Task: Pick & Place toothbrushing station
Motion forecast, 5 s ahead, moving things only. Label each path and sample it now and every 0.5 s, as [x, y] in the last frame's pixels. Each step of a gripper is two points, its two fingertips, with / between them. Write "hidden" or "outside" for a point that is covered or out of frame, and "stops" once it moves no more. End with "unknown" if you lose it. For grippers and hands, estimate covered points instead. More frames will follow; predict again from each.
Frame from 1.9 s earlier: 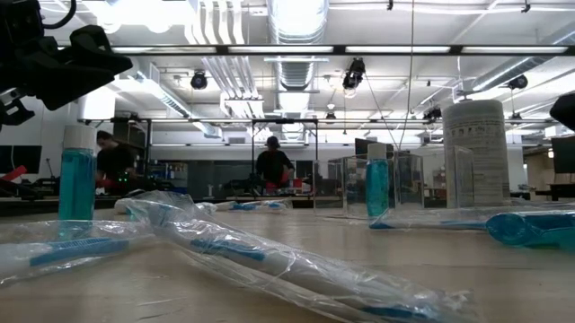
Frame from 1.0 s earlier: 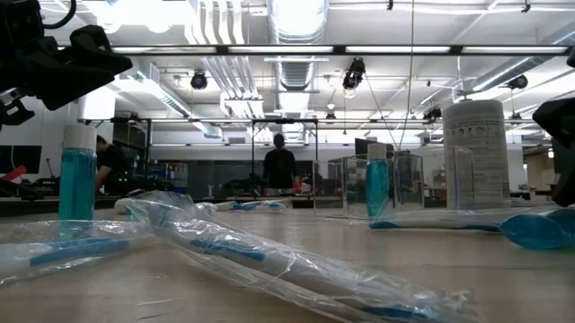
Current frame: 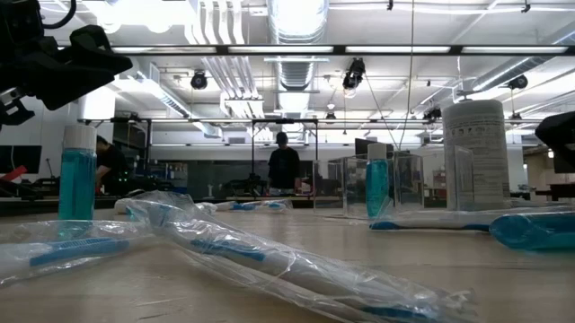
small blue mouthwash bottle: [553, 231] [553, 231] [553, 231] [552, 200] [535, 99] [490, 72] [442, 83] [419, 109] [414, 117] [412, 121] [408, 122]
robot's right gripper: outside outside outside outside outside/[573, 84] [541, 40]/[527, 47] [475, 62]/[465, 65] [443, 83]/[436, 85] [444, 100]/[436, 101] [441, 103]/[433, 104] [433, 92]/[426, 93]

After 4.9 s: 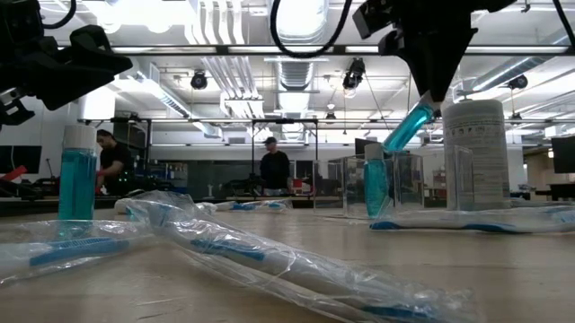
small blue mouthwash bottle: [411, 125] [399, 112] [382, 54] [372, 18] [367, 11] [363, 11] hidden hidden hidden hidden hidden
robot's left gripper: [130, 76]/[110, 88] [130, 76]/[111, 88] [130, 76]/[110, 88] [130, 76]/[110, 88] [133, 69]/[116, 80] [129, 7]/outside outside [145, 34]/[136, 8] [161, 19]/outside outside [246, 15]/outside
robot's right gripper: [438, 98]/[430, 99] [428, 88]/[421, 89] [413, 35]/[407, 40] [405, 9]/[399, 15] [402, 1]/[396, 8] [396, 3]/[390, 9] outside outside stops

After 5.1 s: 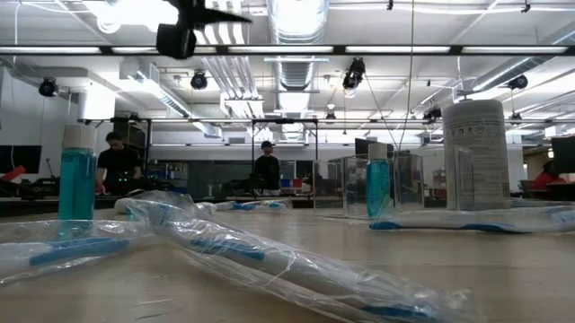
robot's left gripper: [250, 24]/outside outside outside outside outside outside outside outside outside outside outside

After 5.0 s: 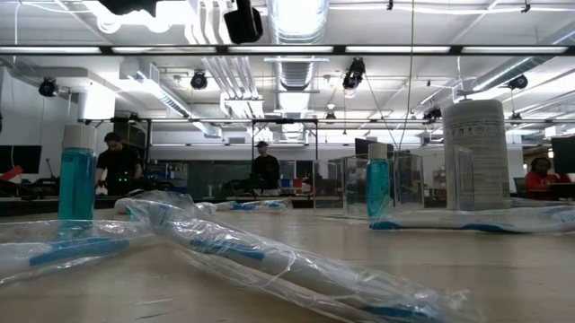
robot's right gripper: outside outside/[367, 6] outside outside outside outside outside outside outside outside outside

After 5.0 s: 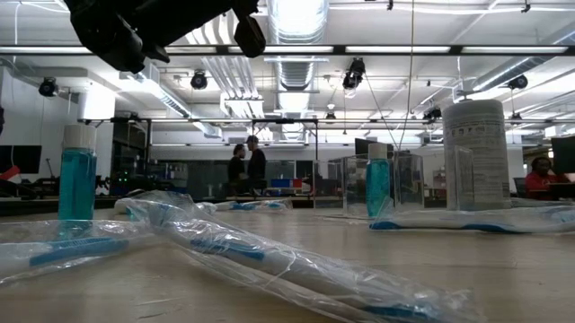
robot's left gripper: outside outside outside outside outside outside outside outside outside outside [282, 9]/outside

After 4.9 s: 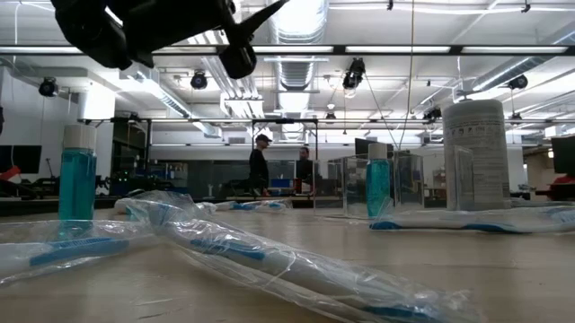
small blue mouthwash bottle: hidden [371, 4] [378, 35] [379, 75] [392, 112] [397, 152] [402, 166] [405, 177] stops
robot's left gripper: [287, 0]/outside [265, 59]/[261, 19] [264, 65]/[261, 27] [264, 65]/[261, 26] [264, 65]/[261, 27] [264, 65]/[261, 27] [264, 65]/[261, 27] [264, 65]/[261, 27] [264, 65]/[261, 27] [264, 58]/[258, 17] [263, 57]/[257, 16]
robot's right gripper: outside outside [380, 11]/[381, 22] [378, 50]/[380, 59] [384, 89]/[387, 95] [388, 132]/[391, 134] [390, 138]/[396, 142] [389, 119]/[396, 126] [369, 3]/[371, 19] outside outside

